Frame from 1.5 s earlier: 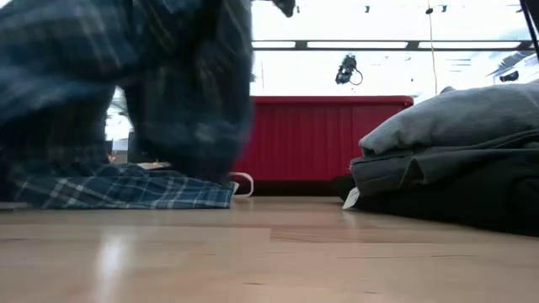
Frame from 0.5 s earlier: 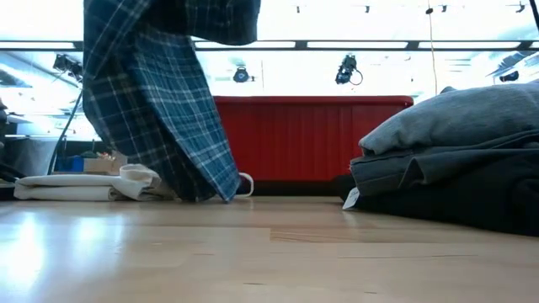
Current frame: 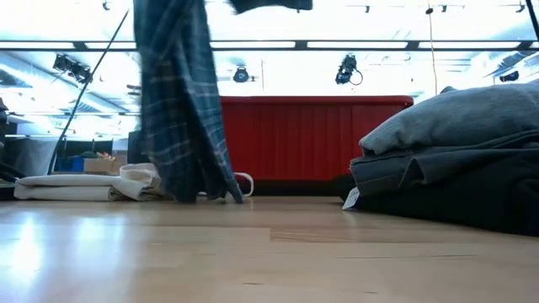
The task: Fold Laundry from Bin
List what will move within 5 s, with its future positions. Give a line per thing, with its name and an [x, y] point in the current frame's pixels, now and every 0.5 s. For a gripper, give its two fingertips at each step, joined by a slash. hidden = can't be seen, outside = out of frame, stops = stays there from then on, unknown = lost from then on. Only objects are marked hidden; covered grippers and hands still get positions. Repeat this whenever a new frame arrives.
blue plaid pajama pants: [187, 67] [207, 73] [226, 78] [202, 82] [138, 87] [94, 92] [77, 93] [80, 104] [87, 111] [104, 103] [122, 104]

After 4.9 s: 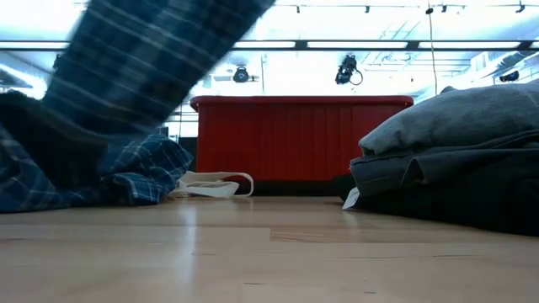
blue plaid pajama pants: [108, 103] [181, 111] [253, 120] [311, 126] [305, 126] [290, 127] [269, 130] [236, 129] [210, 127] [194, 118] [192, 97]
robot's right gripper: outside outside outside outside outside outside outside outside outside [254, 6]/[267, 21] outside/[187, 18]

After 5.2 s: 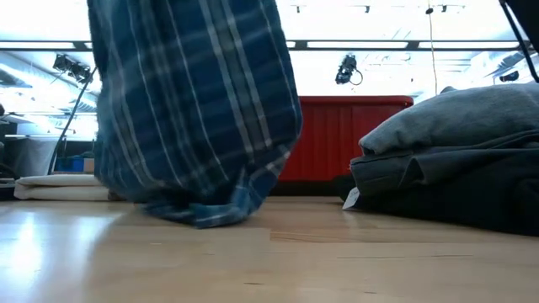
blue plaid pajama pants: [195, 88] [216, 75] [236, 62] [264, 45] [302, 22] [324, 9] [327, 13] [329, 15] [326, 9] [315, 4] [288, 4]
robot's left gripper: outside outside outside outside outside [172, 27]/[183, 6] [187, 11]/outside outside outside outside outside

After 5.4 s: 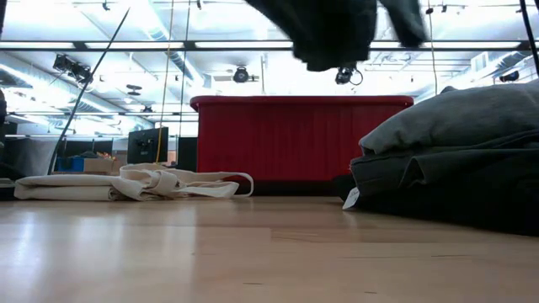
blue plaid pajama pants: [328, 4] [337, 8] [322, 8] [309, 5] [351, 11] [320, 18] [302, 24] [331, 73] [271, 113] [225, 127] [215, 145]
robot's left gripper: outside outside outside outside outside outside outside outside outside outside [173, 16]/outside
robot's right gripper: outside outside outside outside outside outside outside outside outside outside/[138, 23] [182, 78]/[193, 96]

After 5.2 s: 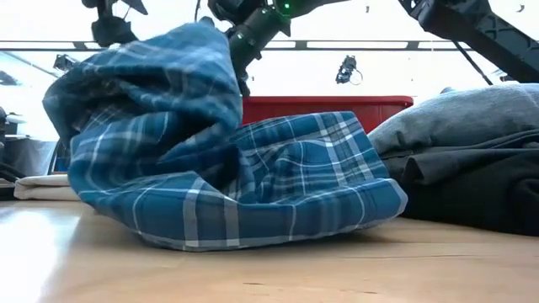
blue plaid pajama pants: [215, 153] [232, 160] [232, 151] [232, 148] [213, 146] [152, 140] [113, 129] [87, 107] [63, 87] [55, 75] [56, 74]
robot's left gripper: [151, 51]/[152, 15] [107, 74]/[104, 39] [114, 103]/[96, 108] [120, 117]/[103, 131] [125, 78]/[125, 78] [89, 51]/[89, 51] outside outside outside outside outside
robot's right gripper: [187, 93]/[198, 103] [251, 125]/[258, 130] [235, 105]/[248, 118] [219, 90]/[233, 107] [223, 88]/[236, 105] [294, 121]/[302, 128] [220, 72]/[221, 89] [169, 33]/[174, 52] outside outside outside

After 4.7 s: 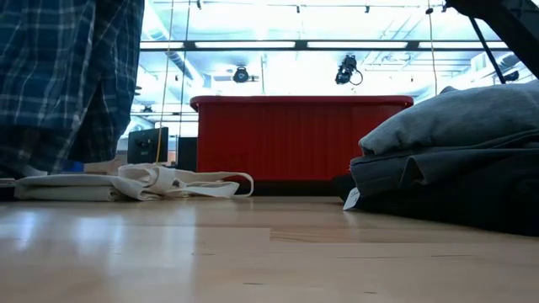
blue plaid pajama pants: [55, 72] [57, 76] [128, 77] [209, 67] [246, 68] [236, 83] [223, 92] [204, 100] [177, 109] [170, 137] [164, 161]
robot's left gripper: outside outside outside outside outside outside outside outside outside [236, 8]/[236, 8] [214, 127]/[214, 126]
robot's right gripper: outside outside outside outside outside outside outside outside outside outside [304, 11]/[318, 25]

